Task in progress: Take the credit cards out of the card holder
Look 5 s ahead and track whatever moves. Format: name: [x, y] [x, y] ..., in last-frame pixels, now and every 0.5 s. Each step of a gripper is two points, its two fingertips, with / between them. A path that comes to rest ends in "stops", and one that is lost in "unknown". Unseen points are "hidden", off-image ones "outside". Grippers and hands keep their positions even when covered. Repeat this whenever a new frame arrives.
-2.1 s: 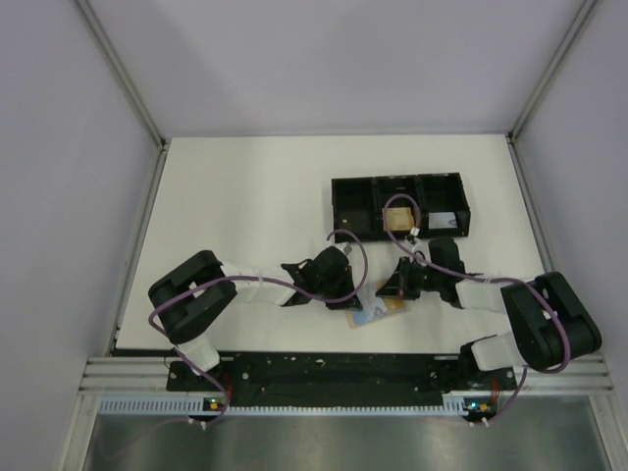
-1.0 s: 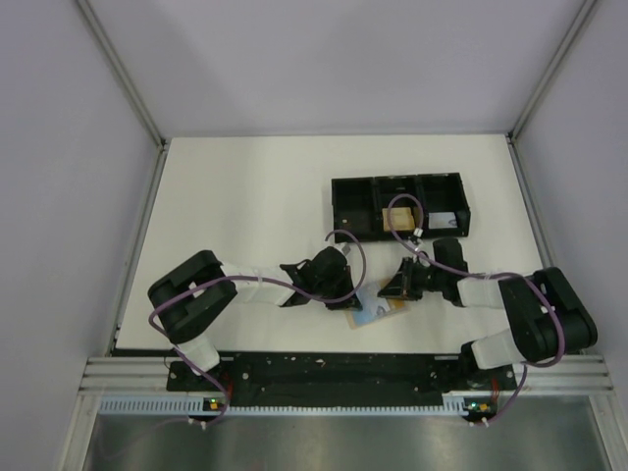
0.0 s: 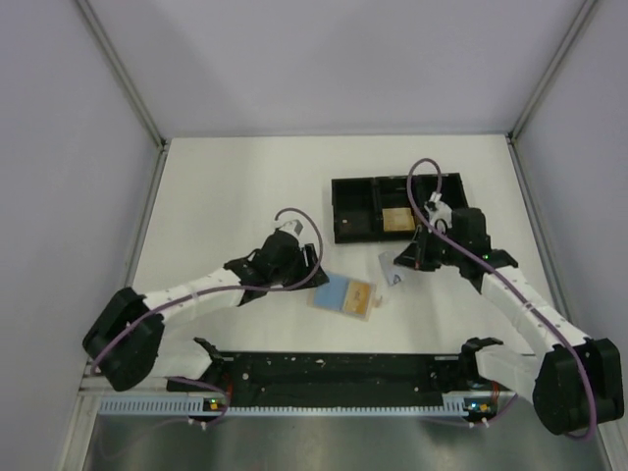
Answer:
first silver credit card: [394, 267] [425, 208] [443, 202] [443, 214] stops
robot's left gripper: [309, 281]/[327, 278] [245, 228]/[279, 223] [206, 229]/[245, 227] [205, 227]/[243, 226] [205, 227]/[244, 226] [211, 228]/[249, 228] [261, 237]/[291, 240] [325, 279]/[344, 281] [343, 288]/[358, 288] [343, 293]/[355, 292] [345, 293]/[354, 292]
robot's right gripper: [395, 260]/[395, 260] [423, 196]/[423, 196] [445, 197]/[445, 197] [441, 206]/[441, 206] [440, 215]/[441, 213] [442, 191]/[450, 181] [384, 226]/[402, 222] [363, 290]/[368, 291] stops

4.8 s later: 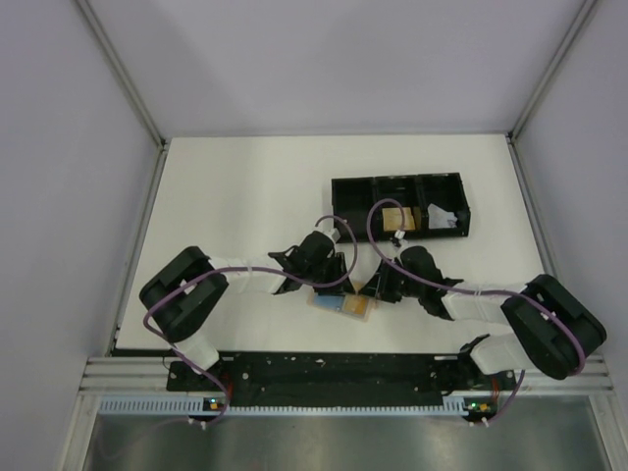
gold credit card: [357, 299] [357, 299] [356, 299] [355, 299] [354, 301] [353, 302] [347, 303] [341, 303] [331, 302] [320, 302] [322, 301]
robot's left gripper: [345, 293]/[354, 292] [345, 294]/[354, 293] [345, 294]/[353, 293] [346, 295]/[347, 294] [345, 299]/[345, 299] [344, 298]/[344, 298] [337, 299]/[337, 299] [330, 299]/[330, 299] [319, 297]/[319, 297] [310, 298]/[310, 298] [314, 293]/[314, 293]
robot's right gripper: [360, 291]/[362, 292] [372, 291]/[374, 292] [368, 295]/[369, 295] [368, 294]/[368, 294] [366, 292]/[367, 292] [357, 295]/[358, 295] [357, 295]/[358, 295] [357, 294]/[358, 294] [357, 294]/[357, 294] [359, 293]/[363, 294] [344, 271]/[352, 263]

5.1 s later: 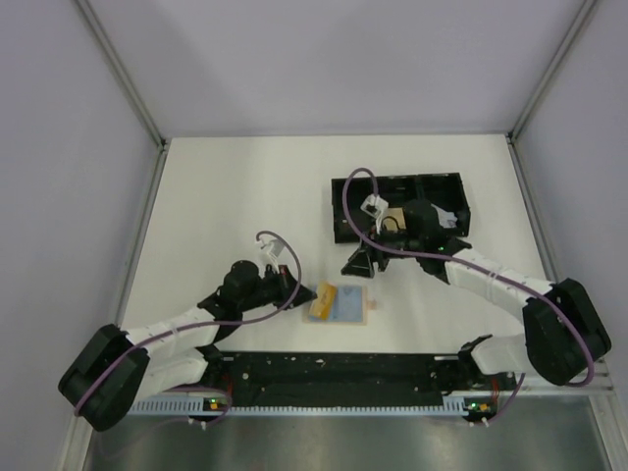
gold credit card: [323, 300] [329, 299] [339, 283] [384, 232] [409, 213] [399, 217] stops
robot's left gripper: [316, 294]/[316, 294] [322, 292]/[322, 292] [316, 281]/[320, 283] [225, 224]/[260, 227] [199, 243]/[238, 241] [196, 242]/[235, 241] [204, 242]/[242, 243] [254, 253]/[283, 255] [309, 290]/[333, 292] [310, 298]/[327, 297] [312, 305]/[316, 305]
robot's right gripper: [341, 271]/[348, 261] [329, 295]/[329, 285] [334, 285]/[334, 285] [390, 220]/[390, 220] [409, 200]/[409, 200] [393, 210]/[396, 210] [399, 179]/[424, 179] [344, 288]/[364, 281] [344, 296]/[361, 296] [343, 300]/[360, 300] [343, 300]/[360, 301]

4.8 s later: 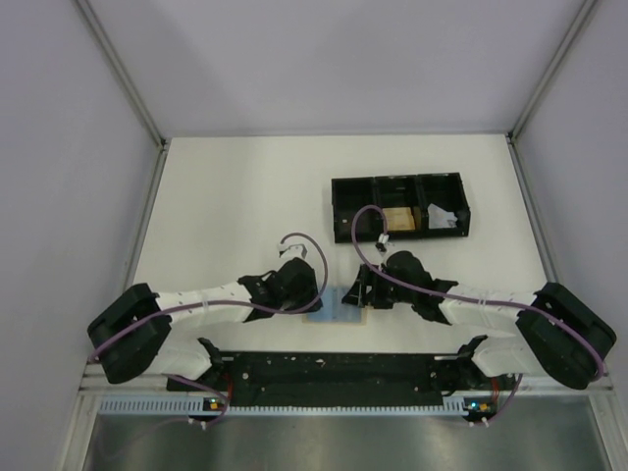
blue and tan card holder: [335, 305] [341, 306] [345, 308] stops
robot's left gripper: [308, 305]/[321, 304] [317, 307]/[317, 307] [319, 310]/[320, 310] [296, 300]/[309, 293] [333, 293]/[345, 289] [341, 303]/[353, 299] [344, 305]/[351, 303] [348, 306]/[351, 305] [348, 306]/[348, 306] [347, 306]/[350, 304] [348, 304]/[352, 302]
robot's right gripper: [343, 300]/[360, 300] [341, 299]/[357, 299] [326, 296]/[339, 296] [319, 298]/[333, 296] [356, 293]/[365, 293] [364, 297]/[367, 297] stops

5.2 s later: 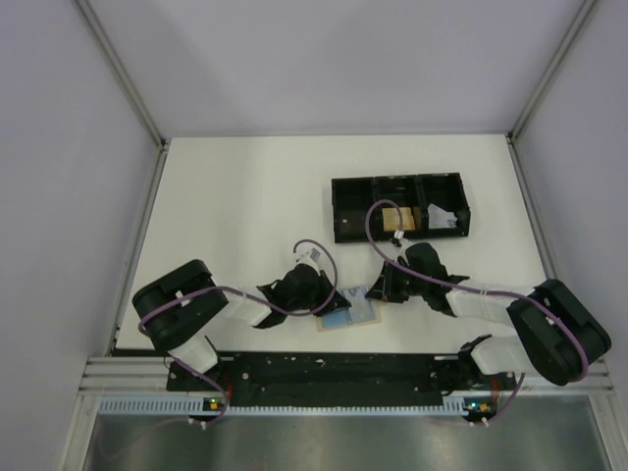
second silver credit card: [358, 304] [355, 304] [354, 305] [349, 306] [335, 305] [327, 297] [338, 297] [342, 299] [350, 287] [385, 246] [441, 196]
robot's left gripper: [350, 304]/[350, 304] [345, 301]/[345, 301] [345, 303]/[345, 303] [342, 303]/[342, 303] [325, 304]/[325, 304] [317, 295]/[317, 295] [331, 294]/[331, 294] [335, 295]/[335, 295] [313, 271]/[326, 279] [209, 235]/[246, 234] [197, 249]/[235, 245]
robot's right gripper: [366, 296]/[368, 296] [366, 297]/[367, 297] [362, 297]/[363, 297] [363, 301]/[363, 301] [364, 300]/[364, 300] [362, 297]/[370, 297] [348, 278]/[357, 267] [341, 291]/[341, 286] [344, 285]/[344, 285] [382, 232]/[382, 232] [443, 188]/[443, 188]

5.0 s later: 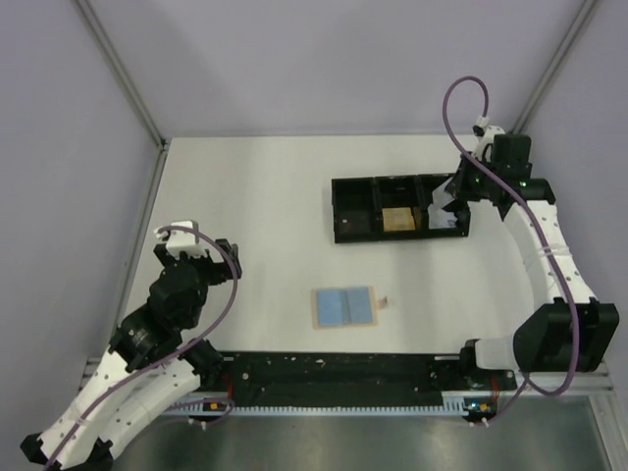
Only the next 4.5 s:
blue and tan card holder: [344, 307] [344, 307] [344, 307] [344, 307] [344, 307] [344, 307] [344, 307] [343, 306] [341, 287] [341, 278]
second silver credit card: [444, 192] [447, 201] [442, 211] [441, 216] [441, 217] [441, 217] [441, 217] [441, 217] [441, 217] hidden
robot's left gripper: [196, 249]/[234, 245] [195, 249]/[233, 246] [194, 250]/[232, 246] [197, 249]/[235, 246] [219, 249]/[255, 252] [282, 267]/[310, 270] [300, 304]/[325, 302] [312, 309]/[322, 307] [314, 284]/[319, 282] [282, 260]/[308, 254]
robot's right gripper: [447, 189]/[447, 189] [449, 196]/[449, 196] [437, 197]/[437, 197] [433, 205]/[445, 208] [426, 188]/[449, 190] [369, 263]/[385, 263] [361, 294]/[374, 295] [355, 299]/[367, 300] [349, 272]/[357, 273] [368, 255]/[384, 255]

